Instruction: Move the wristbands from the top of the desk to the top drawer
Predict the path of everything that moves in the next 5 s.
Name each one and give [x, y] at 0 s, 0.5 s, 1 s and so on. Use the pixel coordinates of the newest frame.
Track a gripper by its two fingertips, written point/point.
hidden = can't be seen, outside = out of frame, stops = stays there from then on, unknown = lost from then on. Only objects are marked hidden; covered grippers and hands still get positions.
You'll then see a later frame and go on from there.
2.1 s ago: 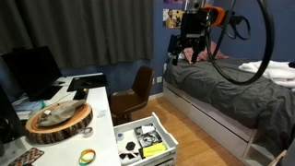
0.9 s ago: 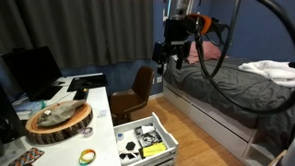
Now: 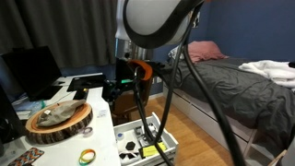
multicolored wristbands: [87, 157] [87, 157] [87, 157] [87, 157] [87, 157] [87, 157] [87, 157] [87, 157] [88, 157] [91, 150] [99, 134]
gripper: [135, 101]/[114, 108] [117, 129]/[93, 136] [113, 138]/[89, 145] [113, 138]/[89, 145] [113, 135]/[91, 143] [107, 142]/[85, 152] [104, 143]/[84, 151] [102, 146]/[88, 152] [98, 151]/[93, 153] [96, 149]/[95, 150] [105, 131]/[104, 131]

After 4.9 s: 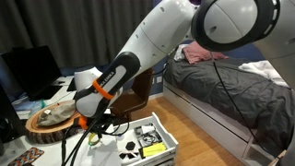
multicolored wristbands: [94, 139] [111, 129] [122, 130] [124, 136] [126, 141] [124, 143] [123, 145] [122, 146] stops
gripper: [101, 136]/[100, 136] [118, 126]/[117, 126] [132, 129]/[132, 129] [134, 133]/[133, 133] [129, 140]/[129, 140] [125, 141]/[124, 141] [125, 144]/[125, 144] [127, 143]/[122, 143] [132, 132]/[120, 132] [141, 127]/[128, 131] [128, 124]/[114, 130]

